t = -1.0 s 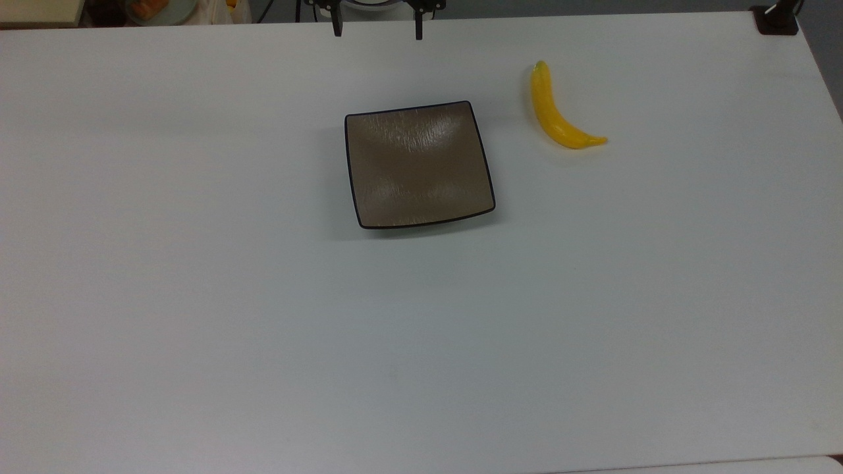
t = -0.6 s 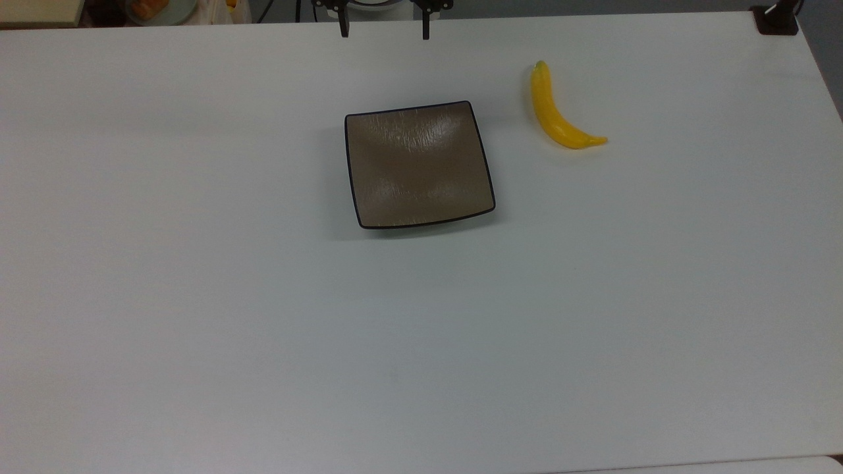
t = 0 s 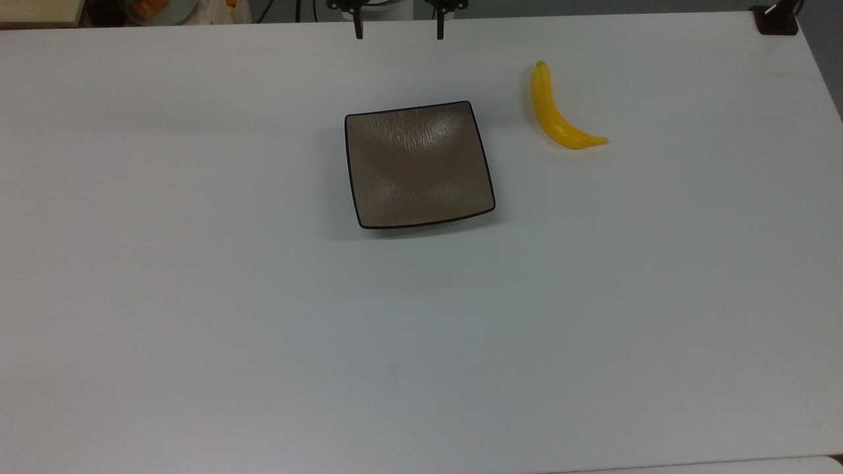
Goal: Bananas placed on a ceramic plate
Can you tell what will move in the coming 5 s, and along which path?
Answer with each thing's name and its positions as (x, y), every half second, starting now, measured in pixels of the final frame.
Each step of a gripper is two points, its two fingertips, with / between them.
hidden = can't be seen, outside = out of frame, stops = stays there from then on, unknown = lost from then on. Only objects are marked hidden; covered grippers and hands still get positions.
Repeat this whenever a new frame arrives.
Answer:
gripper: (362, 35)/(435, 34) (443, 27)/(514, 18) (535, 1)/outside (548, 8)/outside (538, 52)/(590, 36) (529, 80)/(579, 64) (529, 104)/(577, 87) (526, 117)/(573, 101) (528, 119)/(566, 107) (539, 119)/(555, 113) (542, 108)/(559, 103)

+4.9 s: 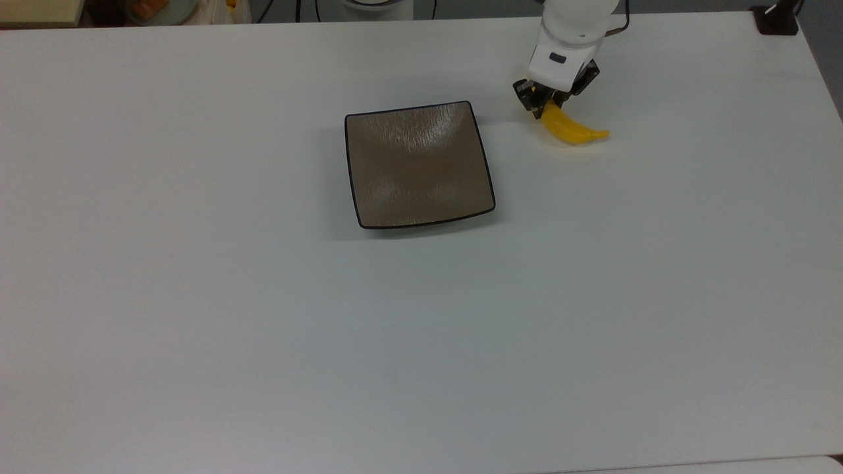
yellow banana: (560, 109) (576, 77) (567, 44) (510, 55) (437, 95) (410, 131) (408, 157) (399, 162) (407, 167) (417, 171) (416, 171)
gripper: (540, 115)/(556, 109) (552, 79)/(570, 74) (547, 35)/(568, 30) (471, 49)/(495, 47) (401, 83)/(423, 84) (394, 130)/(414, 135) (394, 154)/(411, 161) (390, 155)/(418, 165) (380, 131)/(432, 149) (375, 47)/(439, 61) (365, 11)/(435, 16)

